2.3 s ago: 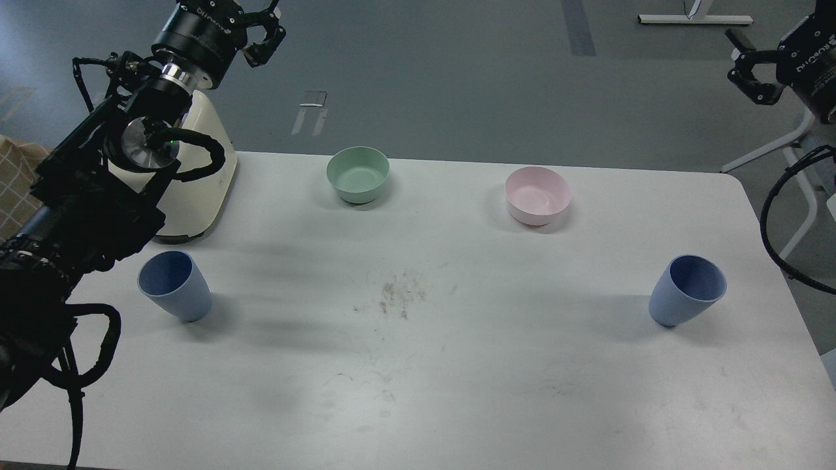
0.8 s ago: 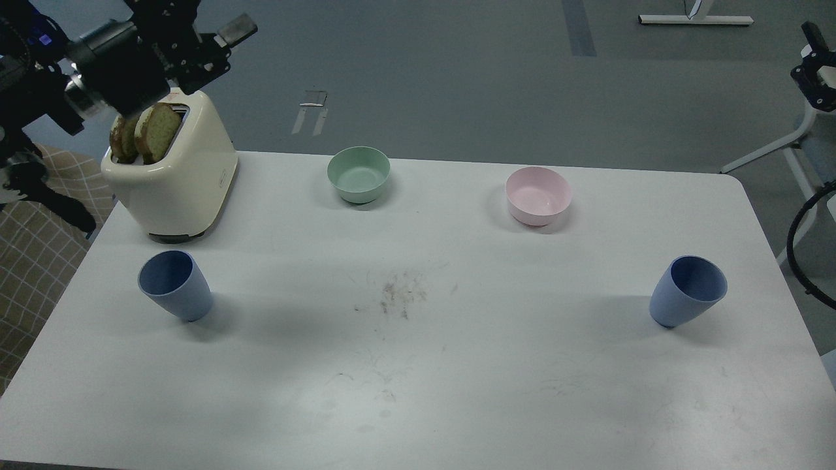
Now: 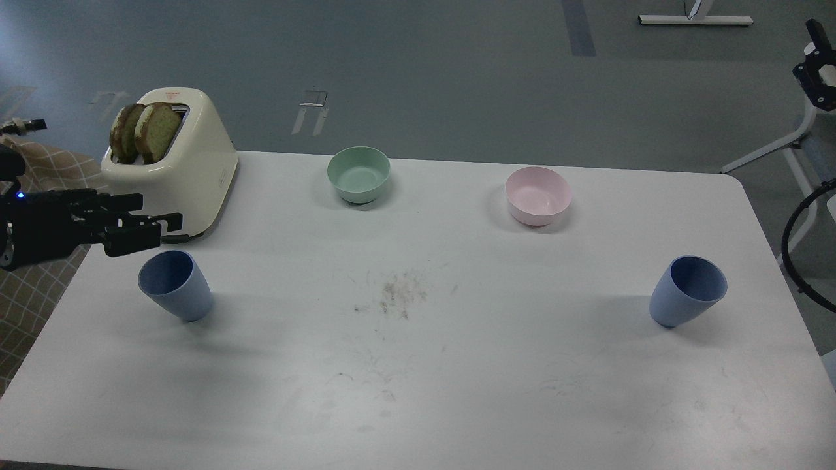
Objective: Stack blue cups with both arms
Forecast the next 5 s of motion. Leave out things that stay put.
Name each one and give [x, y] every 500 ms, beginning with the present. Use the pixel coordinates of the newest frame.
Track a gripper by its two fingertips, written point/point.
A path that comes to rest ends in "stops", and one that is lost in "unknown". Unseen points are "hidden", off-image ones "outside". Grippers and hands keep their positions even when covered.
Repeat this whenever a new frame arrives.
blue cup: [176, 285] [176, 285] [177, 282] [239, 248] [354, 243] [414, 272] [419, 269] [419, 259] stops
robot's left gripper: [180, 220]/[144, 203] [167, 261]/[139, 249] [153, 261]/[153, 261] [178, 213]/[178, 213] [363, 214]/[363, 214] [420, 241]/[420, 241] [410, 241]/[410, 241] [413, 225]/[413, 225] [414, 231]/[411, 226] [421, 239]/[404, 215] [456, 128]/[421, 119]
robot's right gripper: outside/[819, 14] outside/[825, 18] outside/[822, 22] outside/[831, 23] outside outside outside outside outside outside outside

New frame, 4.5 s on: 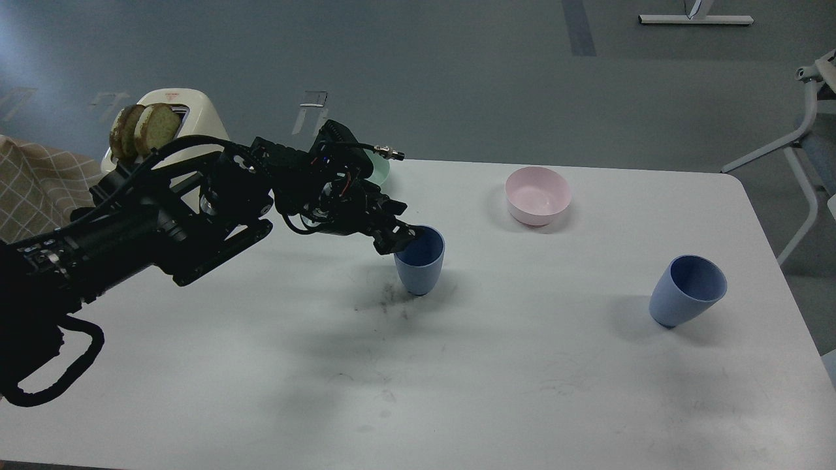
blue cup: [687, 290] [687, 290] [687, 290] [687, 290] [687, 290] [687, 290] [687, 290] [686, 290] [684, 276] [671, 177] [512, 134]
robot's left gripper: [422, 239]/[402, 212] [452, 103]/[419, 101] outside outside outside outside outside outside outside outside outside
robot's right gripper: outside outside outside [779, 88]/[816, 121] [697, 214]/[753, 217] [701, 256]/[748, 255] [693, 262]/[728, 262] [699, 271]/[715, 270] [707, 268]/[707, 268] [709, 194]/[709, 194] [534, 110]/[534, 110]

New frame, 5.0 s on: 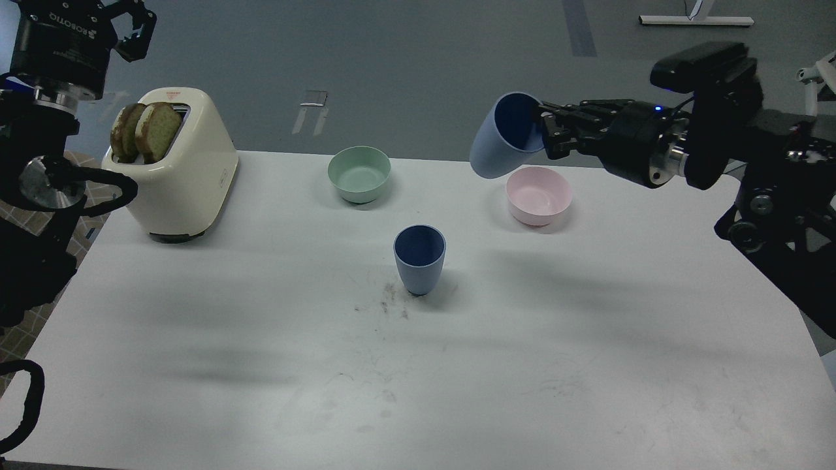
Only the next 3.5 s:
blue cup: [507, 134] [413, 185] [414, 215] [416, 224] [417, 233] [413, 238] stops
robot's right gripper: [530, 111]/[530, 111] [427, 163]/[427, 163] [426, 190]/[426, 190] [429, 200]/[429, 200] [429, 210]/[436, 206] [416, 227]/[460, 198] [429, 90]/[481, 81] outside

